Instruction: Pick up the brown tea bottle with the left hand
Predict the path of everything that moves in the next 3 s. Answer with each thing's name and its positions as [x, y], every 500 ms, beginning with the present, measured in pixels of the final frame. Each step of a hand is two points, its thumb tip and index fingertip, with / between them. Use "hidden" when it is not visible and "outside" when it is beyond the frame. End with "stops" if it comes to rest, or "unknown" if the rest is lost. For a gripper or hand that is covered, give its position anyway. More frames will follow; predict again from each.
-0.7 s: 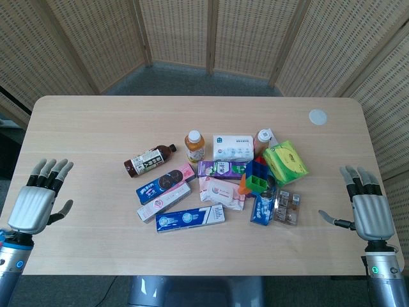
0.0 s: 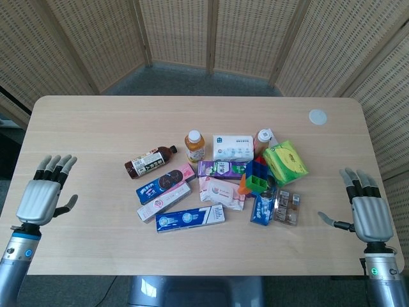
brown tea bottle: [149, 162] [149, 162] [149, 162] [149, 162] [146, 154] [137, 141] [115, 127]
left robot hand: [76, 196]/[75, 158] [107, 178]/[105, 143] [135, 175]/[134, 142] [150, 173]/[148, 144] [151, 166]/[147, 140] [141, 153]/[135, 128] [120, 141]/[112, 110]
right robot hand: [319, 213]/[341, 170] [320, 214]/[343, 173] [328, 217]/[353, 176] [336, 218]/[363, 177] [338, 218]/[366, 177] [334, 217]/[361, 176] [322, 216]/[346, 175]

